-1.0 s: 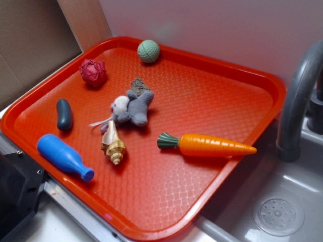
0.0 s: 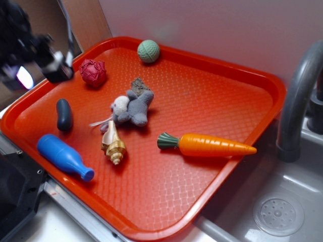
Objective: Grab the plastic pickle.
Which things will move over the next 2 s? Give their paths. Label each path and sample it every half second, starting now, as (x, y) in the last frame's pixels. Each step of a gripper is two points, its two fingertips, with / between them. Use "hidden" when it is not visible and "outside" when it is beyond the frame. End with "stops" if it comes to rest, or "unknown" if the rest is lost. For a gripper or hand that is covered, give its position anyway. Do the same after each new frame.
dark green plastic pickle: (64, 114) (66, 116) (49, 112) (42, 51) (63, 17)
robot's right gripper: (33, 78)/(65, 72) (69, 113)/(100, 111) (60, 99)/(79, 99) (64, 27)/(82, 33) (80, 8)/(99, 15)

